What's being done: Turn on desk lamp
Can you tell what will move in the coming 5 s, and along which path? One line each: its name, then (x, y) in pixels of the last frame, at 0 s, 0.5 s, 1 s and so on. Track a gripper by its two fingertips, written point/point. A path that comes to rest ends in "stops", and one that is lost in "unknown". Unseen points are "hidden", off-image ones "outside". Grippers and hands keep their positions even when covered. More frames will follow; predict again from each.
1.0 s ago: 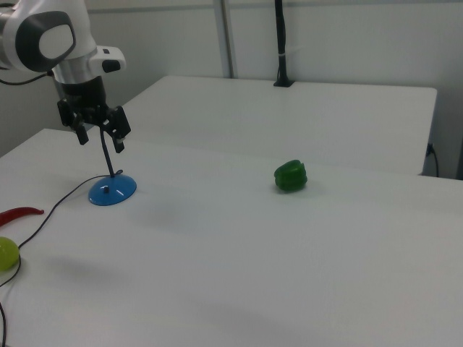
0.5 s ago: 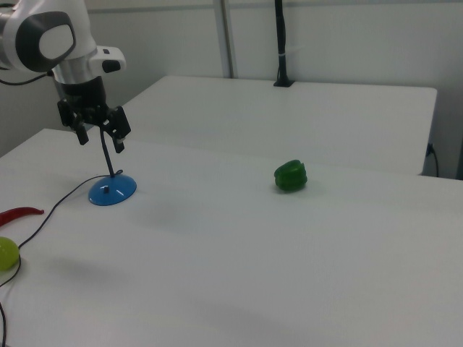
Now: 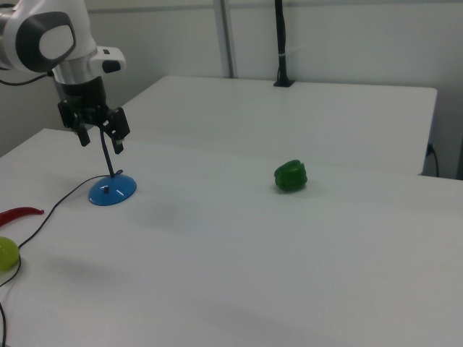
gripper: (118, 153)/(87, 146) (112, 155)/(96, 151) (102, 156)/(102, 156) (107, 166)/(106, 166) (109, 183)/(109, 183) (108, 189)/(108, 189) (108, 191)/(108, 191) (104, 188)/(104, 188) stops

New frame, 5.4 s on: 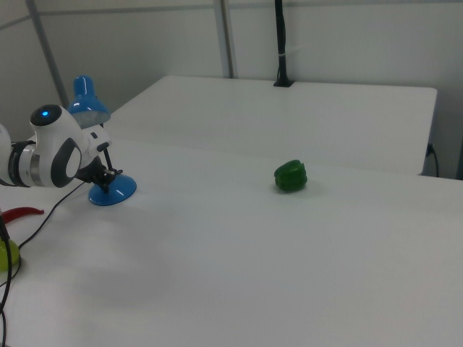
gripper: (106, 188)/(106, 188) (107, 188)/(106, 188) (107, 186)/(107, 186) (107, 186)/(107, 186) (107, 186)/(107, 186) (108, 186)/(108, 186) (107, 186)/(107, 186) (100, 191)/(100, 191) (97, 200)/(81, 199) (99, 179)/(68, 174) (110, 165)/(84, 155)

